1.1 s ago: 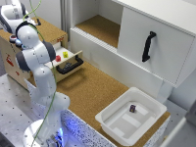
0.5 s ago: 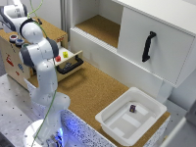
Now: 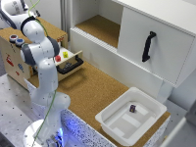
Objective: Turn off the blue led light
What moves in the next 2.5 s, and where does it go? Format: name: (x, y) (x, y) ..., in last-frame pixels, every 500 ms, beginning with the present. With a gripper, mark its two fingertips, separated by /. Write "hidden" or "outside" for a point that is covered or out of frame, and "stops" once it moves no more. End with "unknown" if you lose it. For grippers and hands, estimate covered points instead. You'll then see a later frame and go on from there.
gripper: (22, 27)/(22, 27) (28, 21)/(21, 23) (40, 21)/(29, 24) (54, 26)/(43, 29) (75, 43)/(63, 44) (94, 58)/(82, 57)

